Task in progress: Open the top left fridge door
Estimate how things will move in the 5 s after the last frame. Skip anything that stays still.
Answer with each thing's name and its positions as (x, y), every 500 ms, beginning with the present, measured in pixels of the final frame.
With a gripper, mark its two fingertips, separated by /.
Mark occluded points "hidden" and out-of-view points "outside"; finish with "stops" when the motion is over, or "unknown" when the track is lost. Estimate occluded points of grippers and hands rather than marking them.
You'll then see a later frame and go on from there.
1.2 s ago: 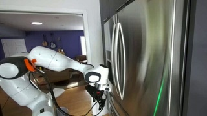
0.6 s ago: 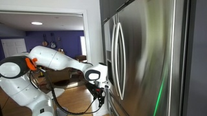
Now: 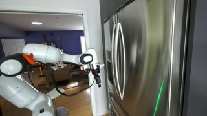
gripper: (100, 87)/(98, 84) (101, 85)/(99, 82) (106, 78)/(104, 77) (112, 71)/(109, 70) (114, 69)/(111, 68) (115, 67)/(111, 67) (116, 68)/(112, 67) (116, 68)/(115, 68) stops

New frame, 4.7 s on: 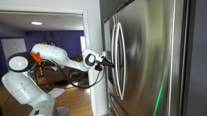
stainless steel fridge door: (112, 58) (112, 58) (111, 58) (111, 58) (111, 59) (108, 59) (104, 59) (101, 59) (100, 59) (101, 59) (102, 59)
gripper: (116, 69)/(115, 68) (115, 69)/(114, 69) (115, 69)/(113, 69) (114, 70)/(113, 69) (113, 70)/(112, 69) (107, 70)/(106, 70) (96, 76)/(94, 75) (90, 80)/(88, 77) (84, 78)/(82, 76) (83, 75)/(81, 74) (85, 69)/(83, 68)

